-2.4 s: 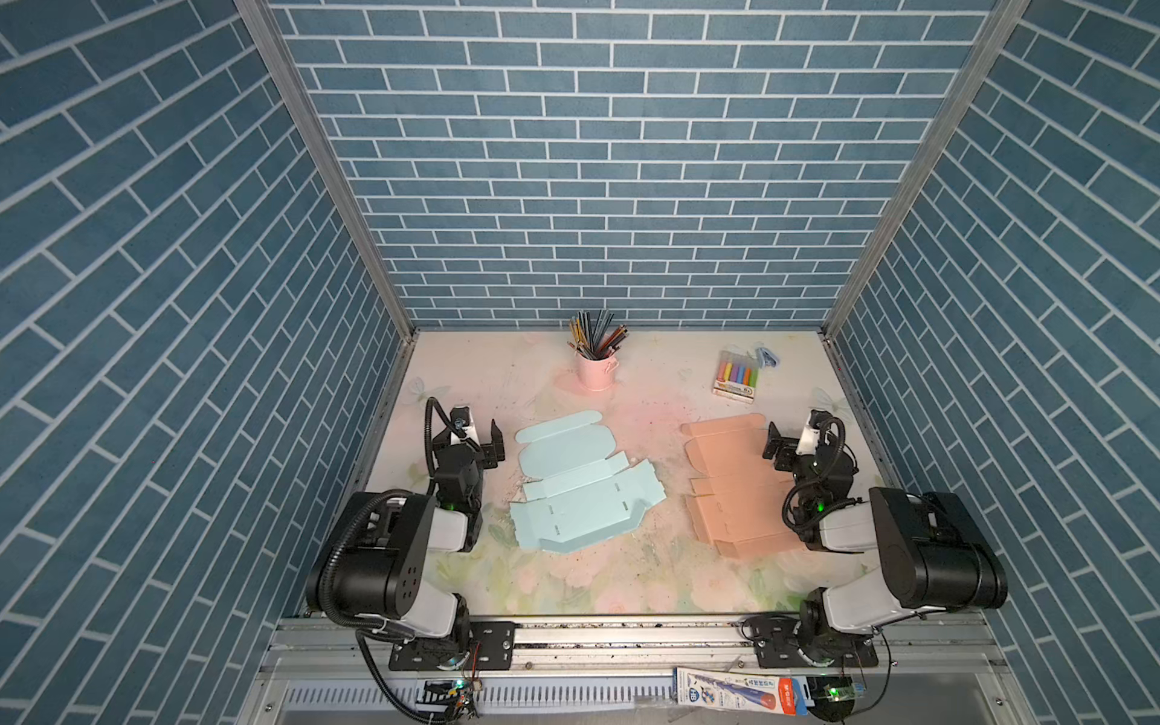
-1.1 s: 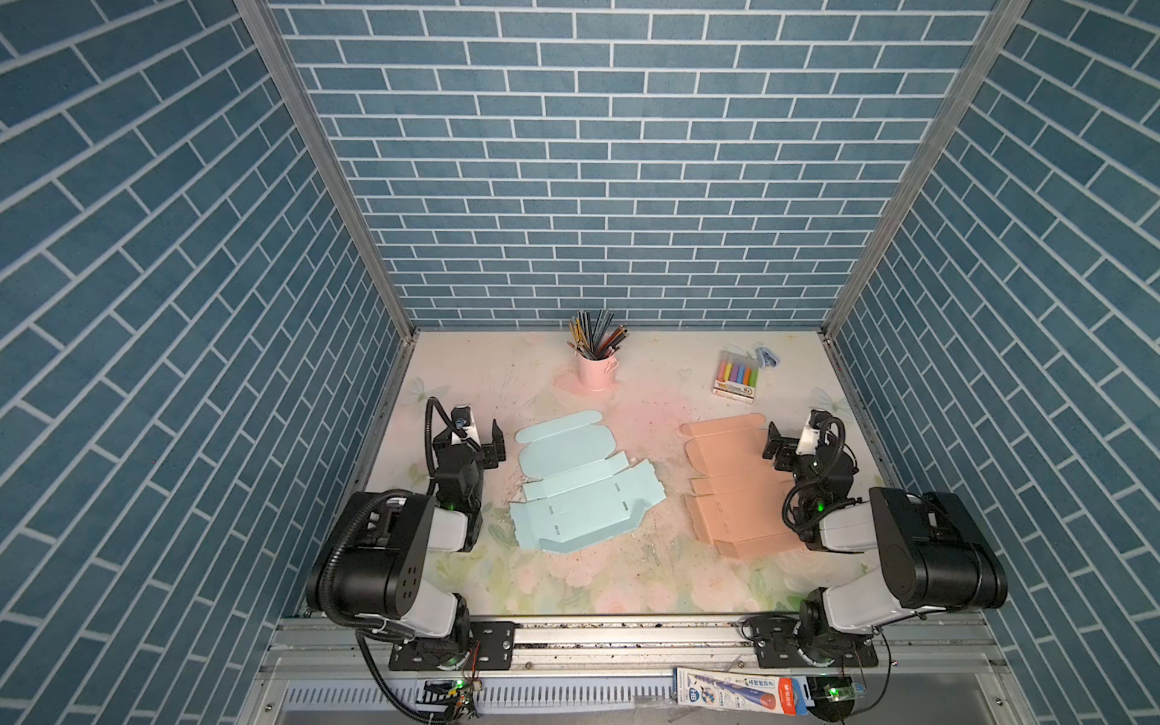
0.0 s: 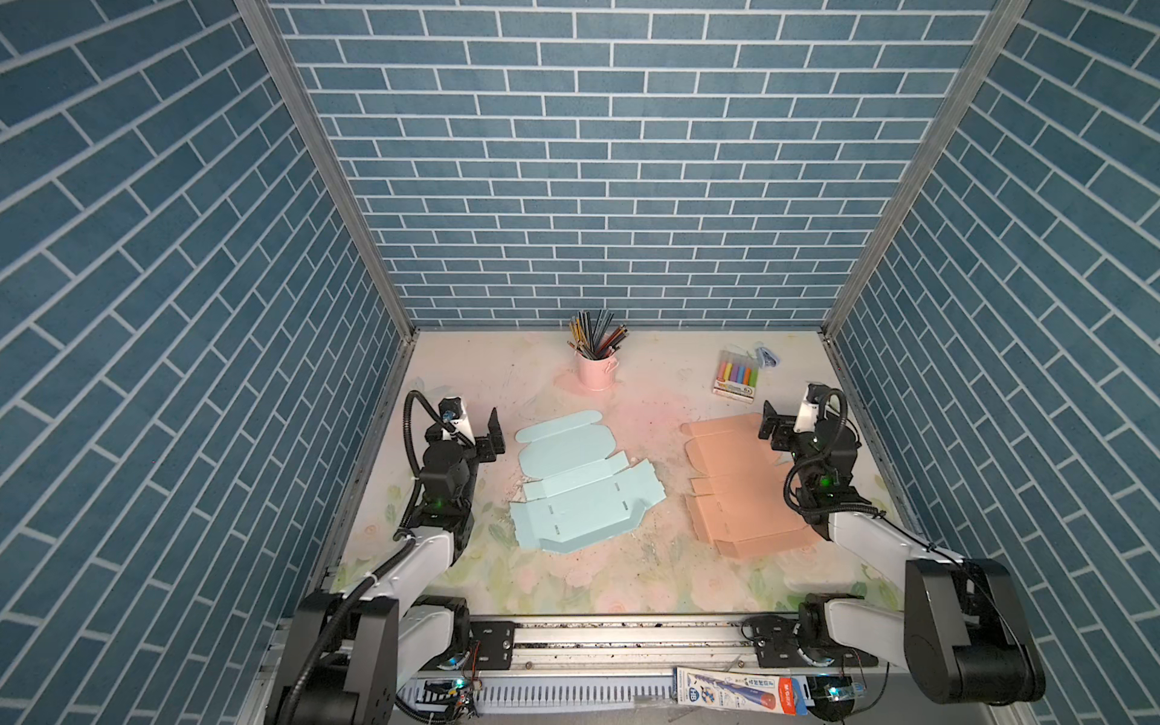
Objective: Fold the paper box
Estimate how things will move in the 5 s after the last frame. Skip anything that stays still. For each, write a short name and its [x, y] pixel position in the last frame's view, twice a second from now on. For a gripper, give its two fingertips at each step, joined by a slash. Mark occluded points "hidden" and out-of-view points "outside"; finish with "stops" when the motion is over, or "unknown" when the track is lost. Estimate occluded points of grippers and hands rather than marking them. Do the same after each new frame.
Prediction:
robot's left gripper: [452, 413]/[494, 411] [518, 424]/[555, 422] [559, 458]/[593, 463] [564, 475]/[597, 482] [564, 474]/[597, 480] [566, 472]/[598, 479] [566, 472]/[598, 478] [558, 475]/[592, 480] stops
robot's right gripper: [767, 404]/[813, 407] [714, 410]/[756, 413] [654, 483]/[688, 475] [650, 500]/[677, 495] [652, 488]/[669, 485] [646, 478]/[651, 477] [638, 464]/[640, 463] [625, 437]/[631, 434] [637, 444]/[658, 432] [633, 500]/[654, 495] [631, 506]/[649, 507]

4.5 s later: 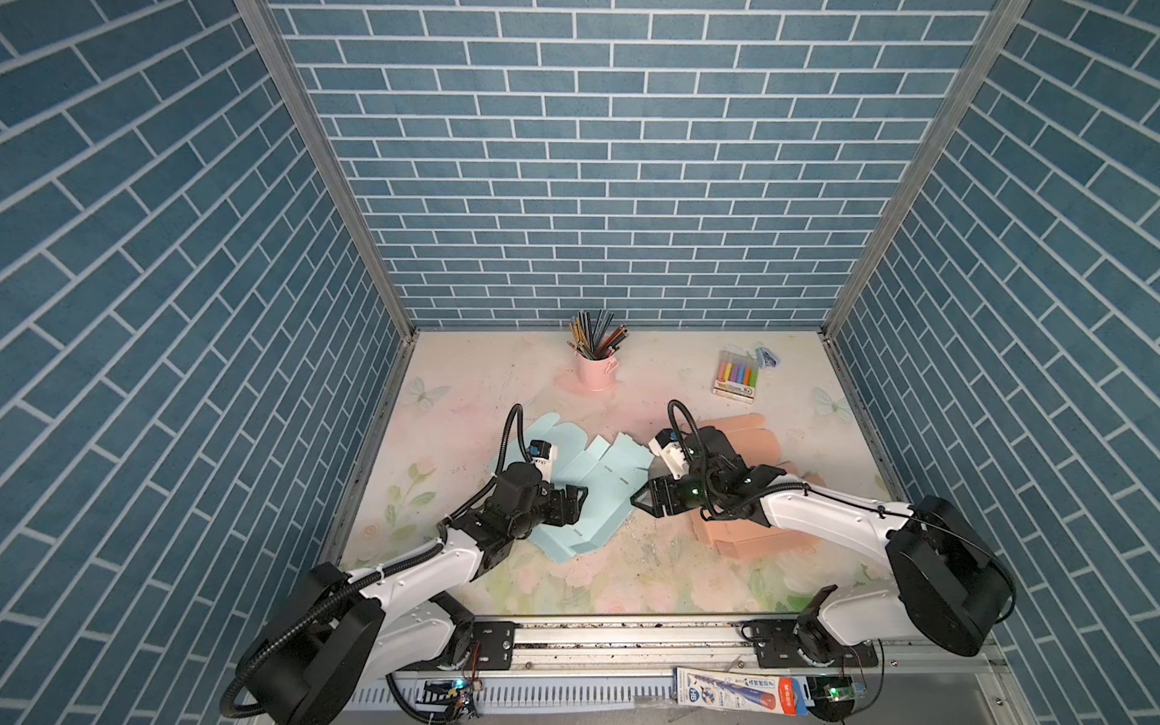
robot's right gripper: [633, 500]/[654, 495] [631, 506]/[649, 507] [628, 506]/[642, 509] [630, 505]/[638, 508] [639, 499]/[644, 501] [641, 488]/[650, 491] [638, 478]/[642, 479] [638, 468]/[639, 468] [639, 452]/[639, 452] [634, 441]/[639, 436] [637, 454]/[657, 448]

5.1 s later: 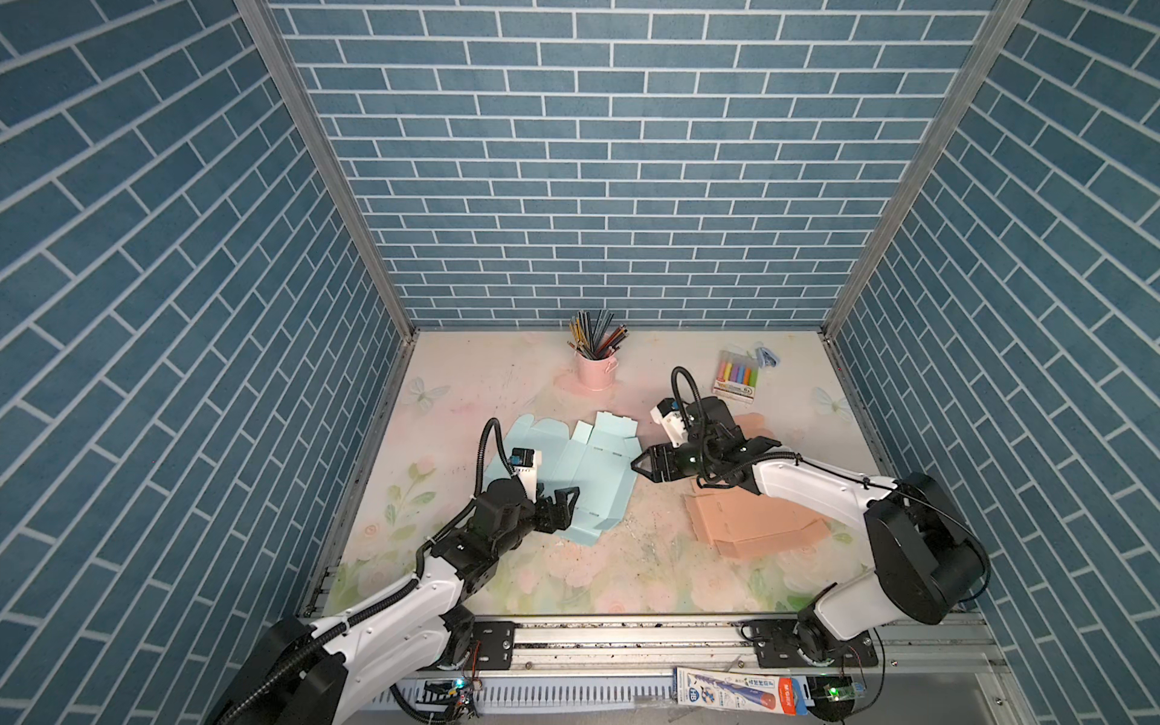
light blue paper box: [567, 477] [567, 477] [567, 477] [570, 472] [572, 468] [588, 477] [593, 481] stops
robot's left gripper: [545, 486]/[578, 491] [545, 483]/[578, 488] [547, 482]/[580, 487] [547, 481]/[580, 487] [547, 480]/[579, 486] [547, 483]/[579, 488] [549, 475]/[582, 480] [552, 475]/[585, 480] [566, 475]/[568, 475] [552, 452]/[552, 452] [557, 444]/[558, 444]
robot's right gripper: [633, 464]/[653, 461] [624, 476]/[641, 479] [624, 479]/[633, 481] [627, 480]/[630, 481] [634, 461]/[635, 461] [647, 462]/[650, 461] [644, 471]/[651, 472] [648, 478]/[650, 478] [651, 466]/[652, 466] stops

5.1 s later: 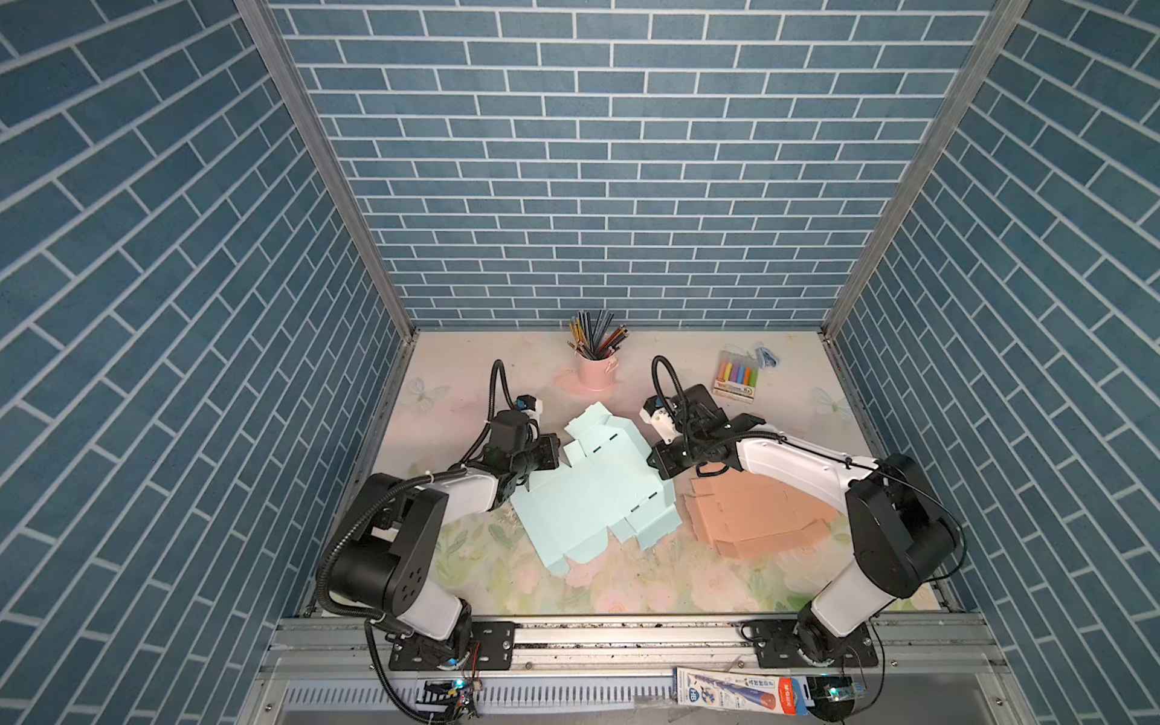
light blue paper box: [594, 489] [597, 489] [598, 490] [598, 495] [598, 495] [598, 504] [597, 514] [596, 515] [601, 515] stops
robot's left gripper: [558, 441]/[559, 441] [575, 447]/[575, 447] [582, 457]/[582, 457] [580, 454]/[581, 454] [579, 434]/[580, 434] [575, 429]/[576, 429] [577, 445]/[578, 445] [569, 450]/[570, 450] [530, 436]/[530, 436] [528, 452]/[528, 452] [543, 464]/[544, 464]
robot's right gripper: [648, 463]/[649, 462] [648, 459]/[649, 458] [648, 459]/[648, 458] [645, 460]/[646, 459] [641, 454]/[642, 453] [638, 465]/[639, 464] [631, 465]/[632, 464] [628, 462]/[628, 460] [624, 462]/[624, 461] stops

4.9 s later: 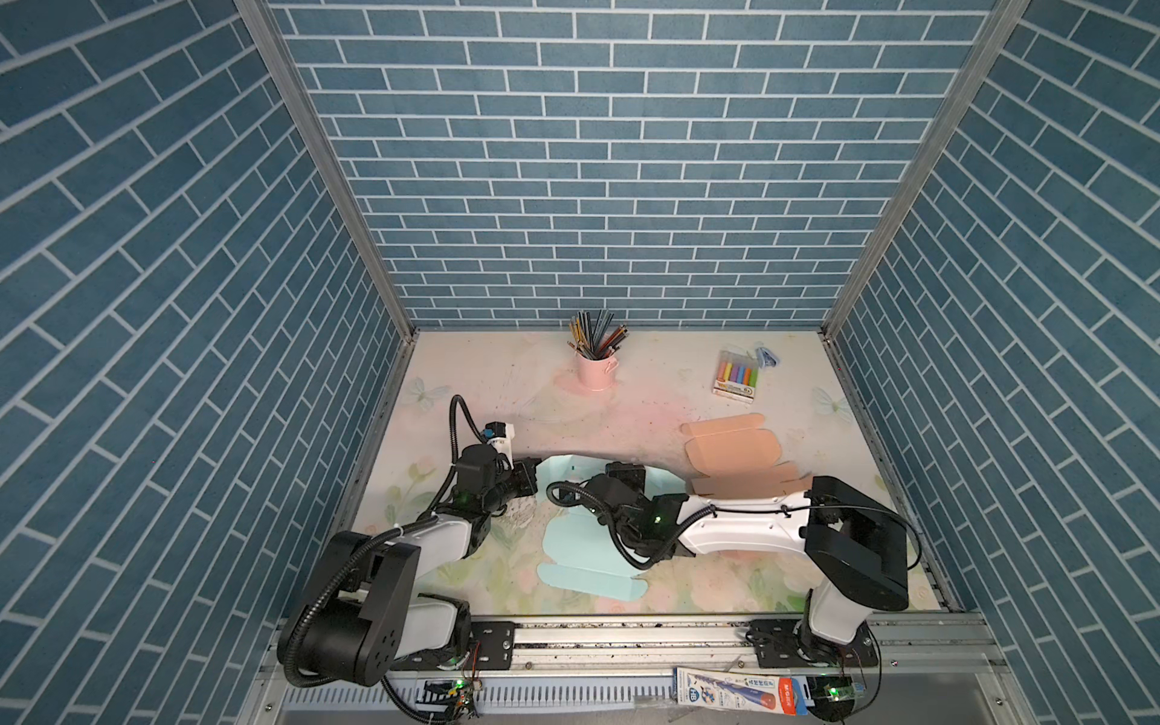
robot's left gripper: [541, 462]/[541, 462] [550, 472]/[551, 472] [559, 485]/[559, 485] [557, 499]/[562, 500] stops
robot's right gripper: [616, 465]/[616, 464] [616, 463]/[616, 462] [614, 467]/[614, 466] [613, 470]/[613, 469] [613, 474]/[613, 473] [612, 477]/[612, 476] [612, 478]/[611, 477] [611, 478]/[611, 477] [611, 490]/[610, 479] [591, 505]/[603, 473] [585, 447]/[604, 423]

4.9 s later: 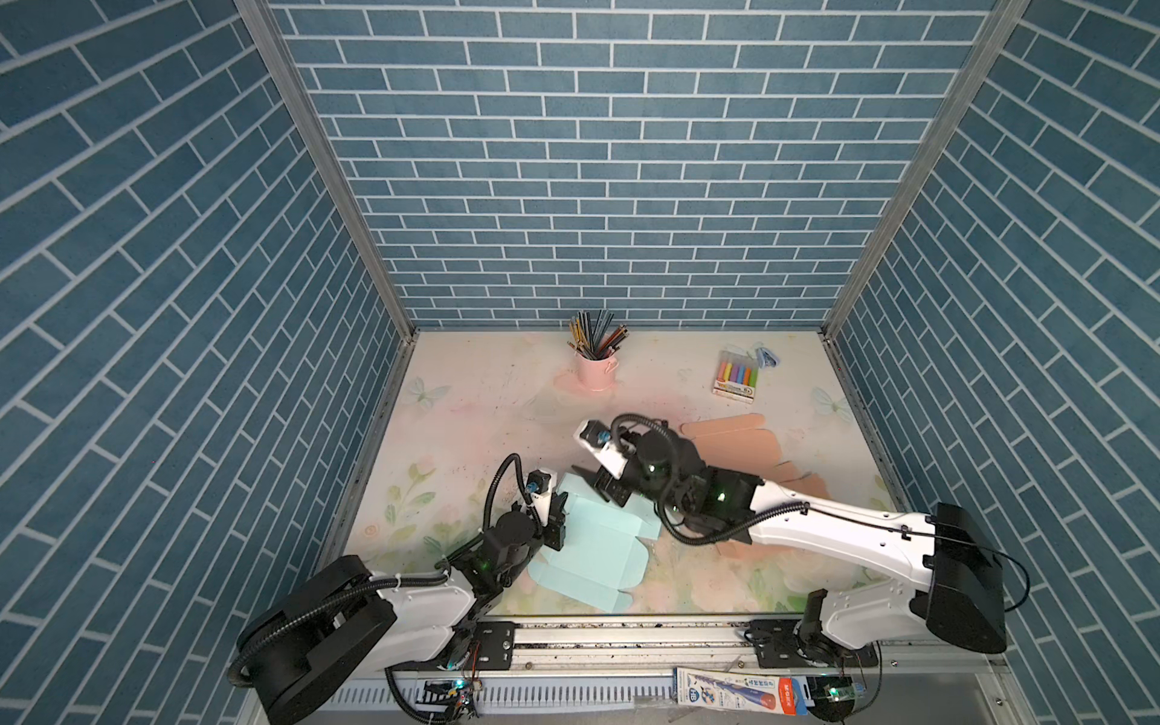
light blue paper box: [596, 538] [602, 540] [604, 540] [604, 541] [604, 542] [603, 542] [601, 543] [599, 542] [594, 533] [590, 524] [586, 516]
robot's left gripper: [564, 493]/[567, 494] [569, 494]/[571, 496] [574, 493]/[577, 494] [572, 495]/[578, 498] [576, 496]/[578, 497] [574, 496]/[577, 498] [574, 495]/[577, 496] [574, 492]/[577, 493] [572, 494]/[575, 495] [560, 480]/[563, 480] [542, 474]/[545, 474]
robot's right gripper: [574, 467]/[593, 437] [585, 476]/[599, 462] [587, 483]/[598, 475] [587, 490]/[596, 484] [587, 493]/[594, 488] [587, 494]/[594, 489] [585, 493]/[592, 489] [585, 493]/[592, 489] [584, 495]/[593, 490] [609, 445]/[620, 436] [622, 458]/[622, 457]

